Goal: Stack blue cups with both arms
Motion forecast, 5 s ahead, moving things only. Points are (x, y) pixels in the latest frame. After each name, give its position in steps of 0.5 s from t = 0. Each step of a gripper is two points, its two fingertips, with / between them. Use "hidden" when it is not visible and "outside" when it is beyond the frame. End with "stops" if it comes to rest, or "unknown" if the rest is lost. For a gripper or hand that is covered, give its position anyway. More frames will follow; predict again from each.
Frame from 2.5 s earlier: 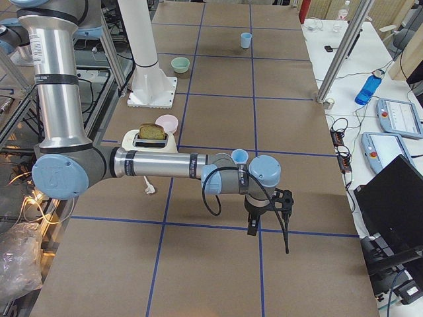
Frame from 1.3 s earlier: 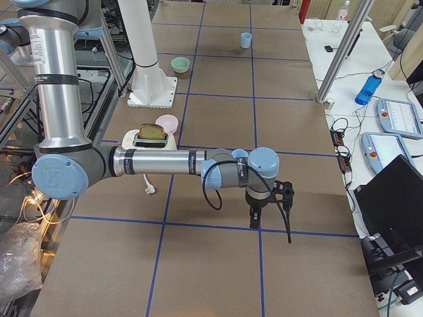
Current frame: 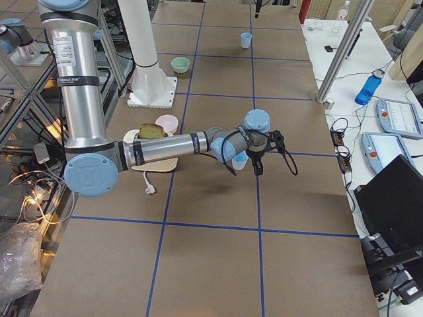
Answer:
light blue cup: (246, 40) (246, 40) (246, 40) (246, 40) (246, 40) (246, 41) (245, 41) (249, 41) (254, 41) (250, 55) (247, 68)
robot's left gripper: (256, 13)/(255, 18) (255, 19)/(254, 24) (252, 24)/(250, 28) (247, 28)/(245, 32) (245, 31)/(244, 34) (244, 34)/(244, 34) (244, 34)/(244, 34) (246, 34)/(246, 34) (253, 35)/(253, 35) (251, 48)/(251, 48) (246, 62)/(246, 62)
robot's right gripper: (252, 154)/(257, 173) (247, 144)/(252, 161) (245, 146)/(251, 163) (245, 147)/(251, 164) (245, 148)/(250, 165) (245, 150)/(250, 167) (245, 151)/(251, 168) (244, 154)/(249, 170) (242, 155)/(247, 170) (240, 156)/(245, 170) (238, 159)/(243, 170)

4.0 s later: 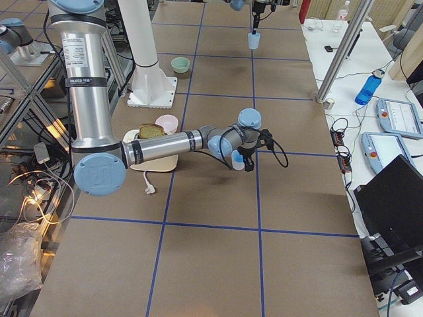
light blue cup: (254, 40) (251, 54) (248, 67) (245, 76) (242, 81) (240, 86) (238, 90) stops
light blue cup: (239, 160) (238, 160) (238, 160) (237, 160) (238, 156) (244, 144) (249, 132) (249, 112) (248, 93) (246, 89) (243, 85)
robot's left gripper: (253, 34)/(253, 35) (252, 47)/(252, 47) (246, 61)/(246, 61) (243, 69)/(243, 69) (240, 73)/(241, 74) (238, 78)/(238, 78) (236, 82)/(236, 82) (238, 81)/(238, 82) (245, 64)/(247, 68) (252, 49)/(253, 53) (254, 42)/(253, 47)
robot's right gripper: (242, 155)/(247, 170) (240, 156)/(245, 170) (238, 159)/(243, 170) (239, 162)/(241, 169) (240, 164)/(240, 165) (244, 157)/(244, 158) (252, 135)/(252, 136) (255, 117)/(255, 117) (249, 96)/(250, 97) (243, 86)/(243, 86) (242, 79)/(242, 80)

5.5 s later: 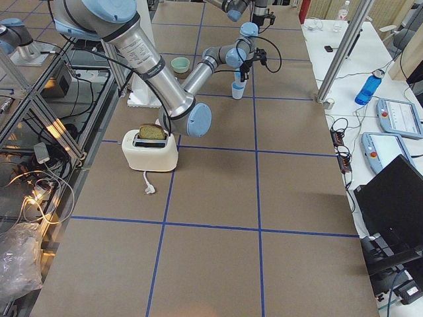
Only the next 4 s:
robot's left gripper: (254, 41)/(252, 46) (254, 41)/(252, 46) (254, 41)/(252, 46) (254, 40)/(253, 45) (256, 37)/(255, 41) (260, 31)/(258, 36) (266, 20)/(262, 24) (264, 11)/(261, 16) (261, 3)/(258, 8)
robot's right gripper: (242, 81)/(242, 82) (242, 82)/(242, 82) (241, 82)/(241, 82) (240, 79)/(241, 85) (244, 73)/(247, 85) (262, 84)/(265, 97) (278, 111)/(281, 126) (276, 146)/(277, 164) (259, 178)/(261, 198)

